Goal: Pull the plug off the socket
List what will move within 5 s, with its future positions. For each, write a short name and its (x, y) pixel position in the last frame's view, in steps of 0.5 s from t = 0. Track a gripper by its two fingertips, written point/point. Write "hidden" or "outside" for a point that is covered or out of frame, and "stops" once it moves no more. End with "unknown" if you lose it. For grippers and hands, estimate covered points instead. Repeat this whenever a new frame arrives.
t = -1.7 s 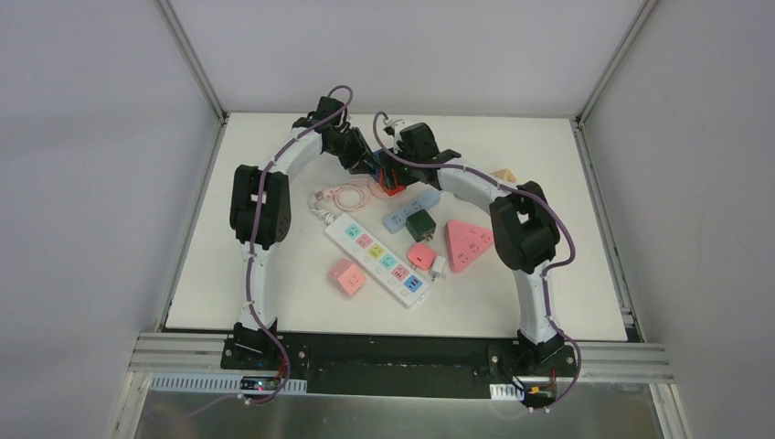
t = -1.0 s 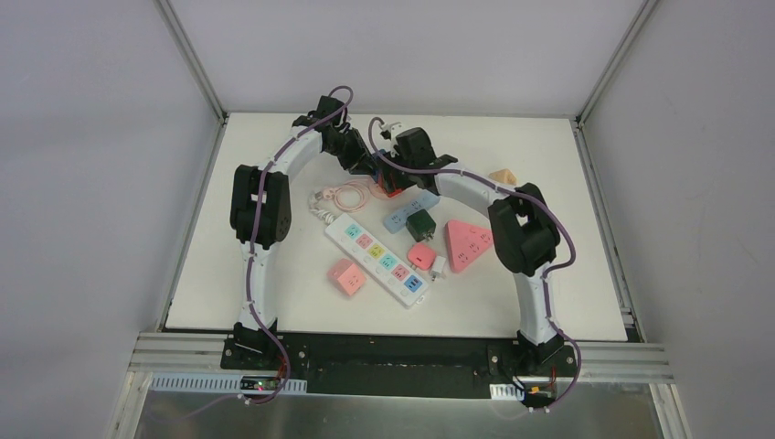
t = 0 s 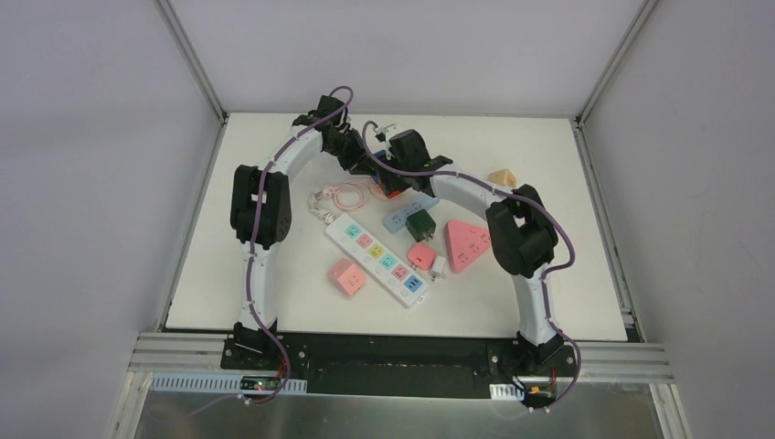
red cube plug: (390, 184) (391, 186) (392, 187) (392, 177) (400, 151) (421, 150) (437, 161) (435, 167) stops
robot's left gripper: (375, 177)/(378, 175) (376, 175)/(380, 172) (375, 180)/(379, 177) (375, 180)/(379, 177) (378, 182)/(383, 178) (361, 173)/(371, 164) (339, 176)/(354, 167) (339, 182)/(354, 173) (337, 184)/(353, 175) (338, 191)/(353, 181) (356, 190)/(369, 179)
robot's right gripper: (383, 184)/(400, 176) (386, 180)/(403, 177) (383, 188)/(400, 178) (384, 182)/(402, 175) (384, 146)/(402, 142) (431, 128)/(448, 134) (429, 156)/(443, 166) (431, 147)/(454, 161) (400, 139)/(427, 143) (370, 160)/(398, 154) (374, 169)/(392, 165)

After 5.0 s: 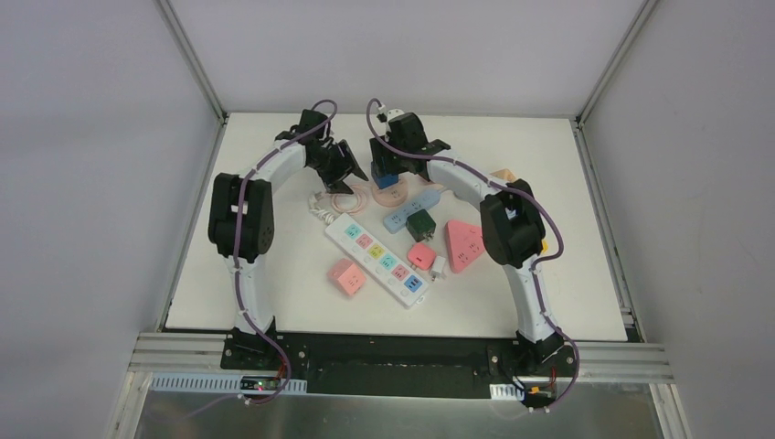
blue cube plug: (385, 173) (386, 173) (386, 173) (387, 173) (387, 172) (384, 175) (386, 175) (388, 175) (387, 169) (390, 154) (436, 152)
robot's left gripper: (355, 189)/(368, 178) (368, 196)/(377, 188) (375, 191)/(378, 189) (375, 193)/(377, 191) (375, 192)/(376, 190) (374, 195)/(375, 194) (374, 196)/(377, 194) (376, 198)/(379, 195) (377, 199)/(380, 196) (379, 198)/(384, 194) (362, 182)/(378, 171)
robot's right gripper: (374, 169)/(392, 165) (375, 167)/(393, 164) (374, 169)/(396, 166) (376, 171)/(395, 168) (380, 168)/(397, 168) (372, 174)/(391, 169) (375, 172)/(394, 170) (377, 174)/(396, 171) (377, 171)/(396, 168) (379, 155)/(398, 151) (430, 146)/(450, 150)

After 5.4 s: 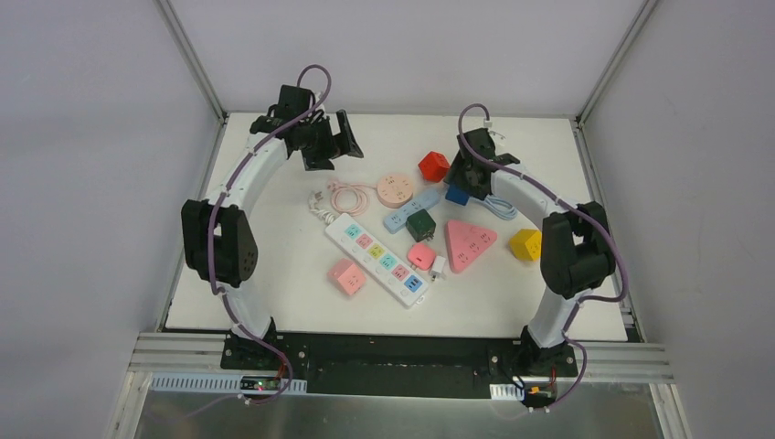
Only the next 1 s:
blue cube plug: (459, 190) (454, 200) (448, 210)
robot's left gripper: (337, 165)/(364, 154) (323, 184)/(352, 174) (303, 203)/(334, 196)

